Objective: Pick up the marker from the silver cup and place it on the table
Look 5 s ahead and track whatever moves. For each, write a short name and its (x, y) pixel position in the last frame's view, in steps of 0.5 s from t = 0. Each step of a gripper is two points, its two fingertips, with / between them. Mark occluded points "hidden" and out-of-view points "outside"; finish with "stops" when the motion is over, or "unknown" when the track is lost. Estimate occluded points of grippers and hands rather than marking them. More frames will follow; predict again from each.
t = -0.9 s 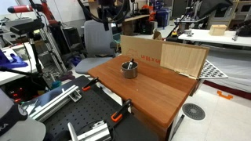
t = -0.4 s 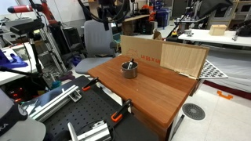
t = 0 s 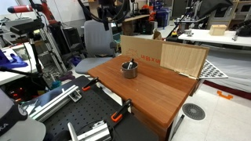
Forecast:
gripper: (119, 32)/(108, 31) (120, 34)/(108, 32) (122, 39)/(111, 37) (128, 46)/(117, 43) (132, 52)/(121, 48) (137, 57)/(126, 53) (140, 61)/(130, 57) (140, 62)/(130, 58) (139, 64)/(132, 61) (138, 63)/(136, 62) (138, 63)/(136, 62)

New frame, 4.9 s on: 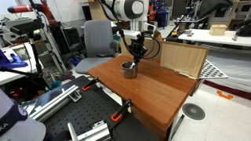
black and white marker: (131, 68) (130, 65) (134, 58) (144, 57) (147, 65) (150, 72) (150, 79) (150, 82) (150, 83) (148, 82) (148, 81)
gripper: (138, 63)/(136, 62) (137, 60)/(135, 59) (142, 51)/(139, 50) (153, 49)/(151, 49) (158, 59)/(155, 58) (159, 68)/(157, 66) (160, 75)/(158, 73) (160, 79)/(157, 78) (162, 81)/(156, 77) (167, 79)/(155, 73) (167, 77)/(155, 70)

